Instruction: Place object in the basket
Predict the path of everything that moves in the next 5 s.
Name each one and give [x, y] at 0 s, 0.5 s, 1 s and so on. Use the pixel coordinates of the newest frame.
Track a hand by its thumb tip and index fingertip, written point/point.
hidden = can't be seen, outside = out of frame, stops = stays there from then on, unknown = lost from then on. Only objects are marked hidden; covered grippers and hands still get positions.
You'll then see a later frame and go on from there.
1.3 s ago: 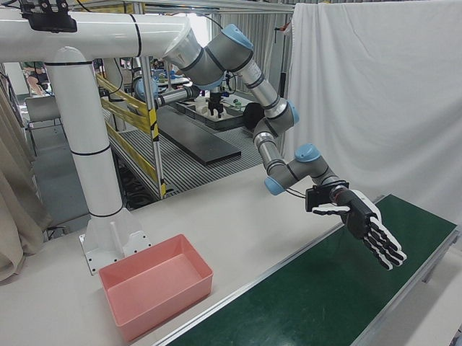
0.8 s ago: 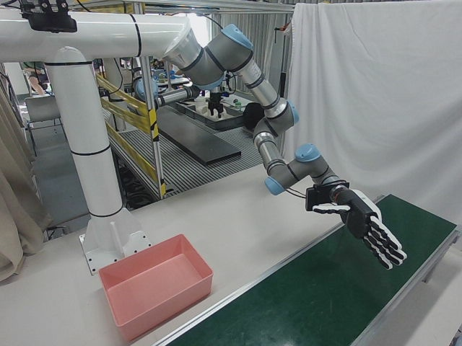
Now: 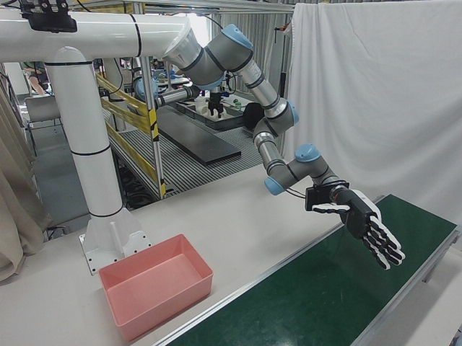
clear plastic water bottle with red cap and label: hidden hidden hidden hidden hidden [174, 345] [192, 345] [211, 345] [228, 343] [242, 337] [255, 328]
five-fingered robot hand: [313, 209]/[404, 257] [313, 210]/[403, 257] [312, 210]/[403, 258] [311, 212]/[402, 260] [309, 216]/[398, 265] [306, 220]/[394, 269] [299, 227]/[389, 281] [291, 235]/[383, 292] [281, 243]/[373, 303] [274, 252]/[367, 313] [271, 261]/[364, 323]

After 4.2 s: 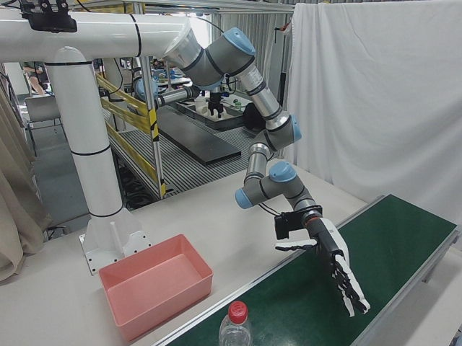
clear plastic water bottle with red cap and label: [235, 342] [248, 333] [261, 324] [274, 316] [283, 309] [293, 301] [293, 285] [273, 260] [235, 230] [212, 223] [194, 222]
five-fingered robot hand: [276, 247]/[369, 308] [273, 256]/[366, 318] [269, 265]/[363, 328] [266, 273]/[359, 337] [262, 276]/[351, 341] [259, 279]/[343, 344] [266, 278]/[310, 309] [255, 263]/[267, 266] [216, 233]/[225, 236] [193, 217]/[201, 229] [175, 205]/[182, 230]

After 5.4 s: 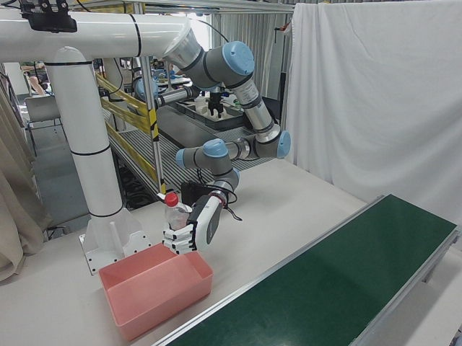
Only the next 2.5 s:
clear plastic water bottle with red cap and label: [178, 222] [176, 246] [169, 265] [152, 274] [136, 283] [126, 288]
five-fingered robot hand: [160, 195]/[165, 230] [168, 190]/[163, 238] [174, 186]/[162, 243] [172, 182]/[163, 238] [171, 179]/[163, 233] [170, 177]/[164, 230]

